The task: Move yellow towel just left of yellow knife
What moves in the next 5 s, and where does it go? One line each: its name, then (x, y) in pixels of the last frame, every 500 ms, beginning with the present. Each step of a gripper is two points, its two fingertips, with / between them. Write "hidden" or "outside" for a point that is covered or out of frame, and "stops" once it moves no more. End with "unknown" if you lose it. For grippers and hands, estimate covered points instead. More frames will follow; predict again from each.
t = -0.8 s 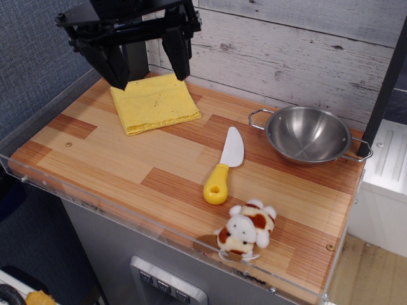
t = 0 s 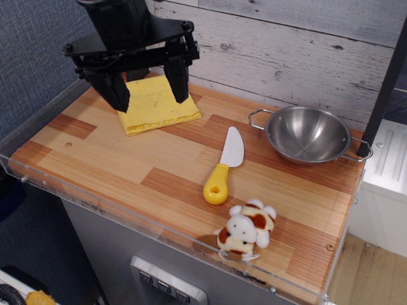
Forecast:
yellow towel: (155, 103) (155, 103) (155, 103) (155, 103) (149, 105) (146, 107) (149, 113) (155, 122) (167, 146) (171, 171) (167, 180)
yellow-handled toy knife: (225, 167) (225, 167) (225, 167) (225, 167) (225, 167) (225, 167) (225, 167) (225, 167) (226, 170) (230, 186) (231, 187)
black robot gripper: (123, 111)/(181, 102) (118, 78)/(168, 67) (121, 90)/(166, 79) (129, 114)/(169, 101) (126, 121)/(164, 109) (125, 126)/(162, 115) (128, 132)/(167, 121) (134, 141)/(174, 131) (147, 165)/(190, 157) (148, 194)/(195, 186) (140, 206)/(189, 198)

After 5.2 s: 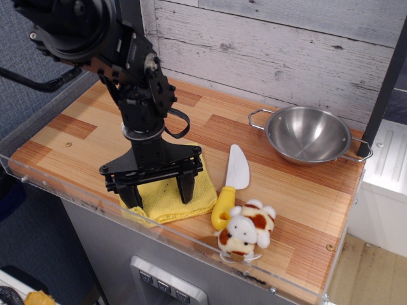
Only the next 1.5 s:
yellow towel: (165, 183) (158, 183) (152, 183) (146, 183)
black robot gripper: (137, 211)/(187, 203) (130, 169)/(184, 157) (124, 127)/(181, 111) (119, 93)/(178, 74)

